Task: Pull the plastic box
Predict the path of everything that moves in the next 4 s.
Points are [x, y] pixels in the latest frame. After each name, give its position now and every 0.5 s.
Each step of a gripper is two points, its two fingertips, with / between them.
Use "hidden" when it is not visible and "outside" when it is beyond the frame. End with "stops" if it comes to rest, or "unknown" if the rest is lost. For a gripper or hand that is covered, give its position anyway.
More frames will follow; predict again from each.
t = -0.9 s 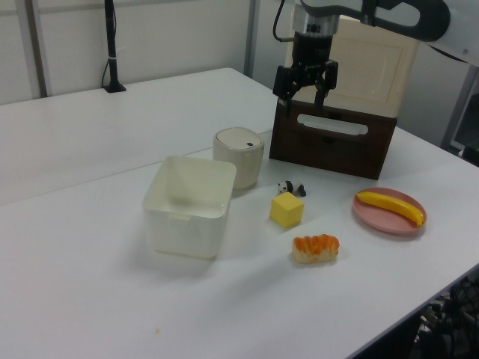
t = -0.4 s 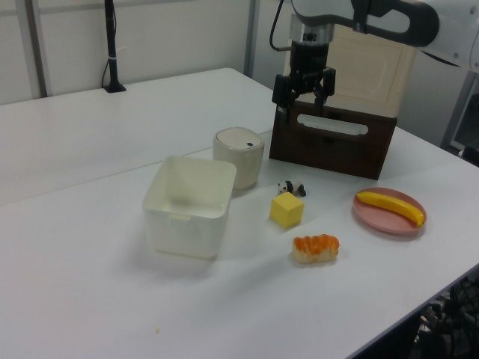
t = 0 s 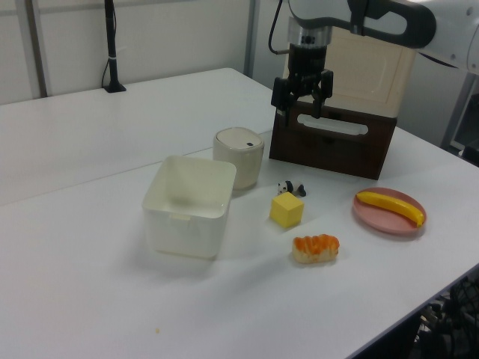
white plastic box: [189, 206] [189, 206] [189, 206] [189, 206] [189, 206] [189, 206] [201, 206] stops
gripper: [315, 118]/[285, 125] [301, 141]/[273, 149] [295, 176]/[272, 188] [293, 181]/[273, 193] [249, 145]/[232, 156] [214, 180]/[201, 197] [241, 182]/[238, 198] [256, 165]/[252, 182] [298, 129]/[276, 139]

